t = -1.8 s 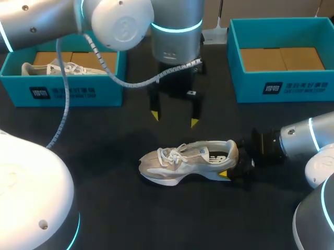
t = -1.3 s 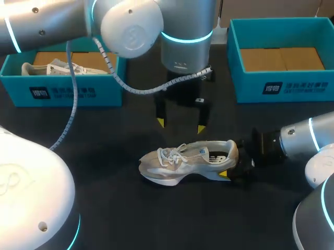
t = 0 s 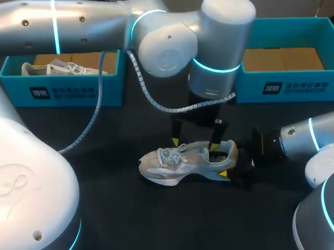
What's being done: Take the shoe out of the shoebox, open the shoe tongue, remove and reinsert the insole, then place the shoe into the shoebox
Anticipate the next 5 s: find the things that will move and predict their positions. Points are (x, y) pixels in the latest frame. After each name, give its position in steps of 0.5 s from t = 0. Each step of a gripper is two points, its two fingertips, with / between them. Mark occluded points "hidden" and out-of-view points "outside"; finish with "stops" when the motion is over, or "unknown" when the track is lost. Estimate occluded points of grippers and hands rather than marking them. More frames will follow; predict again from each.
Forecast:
robot's left gripper: (179, 144)/(208, 147) (179, 145)/(208, 148) (179, 148)/(207, 151) (185, 149)/(213, 150) (184, 152)/(211, 153) (178, 153)/(204, 157) (173, 150)/(199, 155) (181, 151)/(188, 152) (175, 150)/(177, 151) (162, 153)/(163, 153) (153, 160)/(155, 160)

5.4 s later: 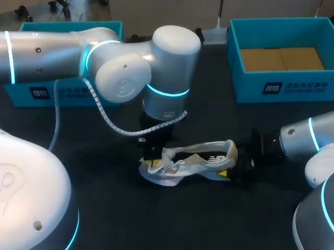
robot's left gripper: (149, 164)/(150, 164) (137, 166)/(149, 165) (138, 160)/(161, 158) (145, 140)/(175, 144) (162, 135)/(188, 150) (184, 139)/(190, 148) (197, 135)/(198, 136) (211, 127)/(211, 127) (210, 129)/(211, 130) (207, 144)/(207, 144) (210, 147)/(210, 147)

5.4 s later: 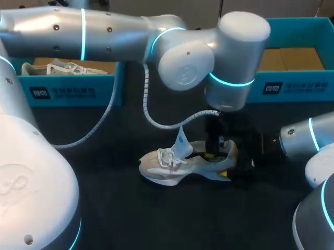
black and blue insole: (191, 162) (191, 162) (191, 162) (191, 162) (191, 162) (191, 160) (190, 157) (190, 154) (190, 152) (194, 149) (199, 147)
robot's left gripper: (209, 156)/(209, 156) (203, 167)/(203, 167) (202, 165)/(201, 170) (201, 164)/(200, 172) (201, 164)/(200, 165) (198, 161)/(198, 162) (193, 155)/(193, 156) (192, 152)/(192, 153) (193, 149)/(193, 149) (200, 145)/(200, 145) (207, 140)/(207, 141)

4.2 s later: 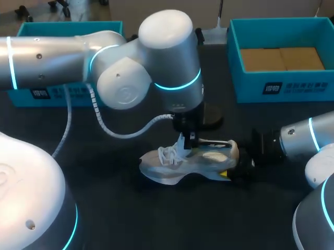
black and blue insole: (190, 151) (196, 148) (201, 147) (202, 146) (202, 147) (203, 147) (203, 147) (204, 146) (208, 145) (220, 141) (232, 127)
robot's left gripper: (195, 148)/(195, 148) (201, 143)/(201, 144) (208, 142)/(208, 143) (212, 138)/(212, 149) (214, 138)/(213, 150) (216, 136)/(216, 149) (216, 138)/(218, 151) (215, 139)/(217, 148) (221, 140)/(221, 141) (236, 129)/(237, 131) (247, 115)/(248, 117)

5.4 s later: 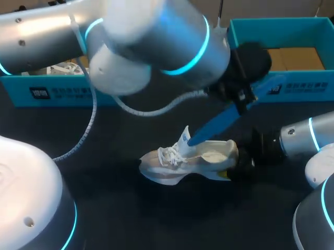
black and blue insole: (236, 110) (234, 90) (234, 72) (237, 67) (244, 60) (245, 61) (236, 73) (227, 84) (218, 95) stops
robot's left gripper: (254, 97)/(254, 98) (253, 74)/(254, 76) (249, 60)/(249, 61) (250, 59)/(250, 60) (259, 39)/(260, 39) (256, 32)/(257, 32) (248, 35)/(248, 34) (231, 53)/(231, 52) (223, 61)/(223, 60) stops

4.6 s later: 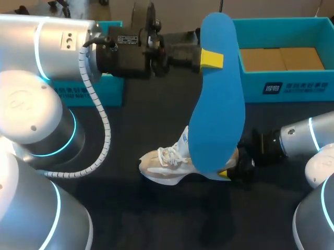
robot's right gripper: (219, 174)/(220, 154) (219, 175)/(221, 153) (223, 176)/(224, 153) (231, 173)/(233, 150) (229, 166)/(234, 143) (226, 166)/(231, 142) (224, 165)/(230, 141) (224, 163)/(229, 138) (222, 160)/(224, 136) (222, 161)/(224, 136) (215, 155)/(215, 132)

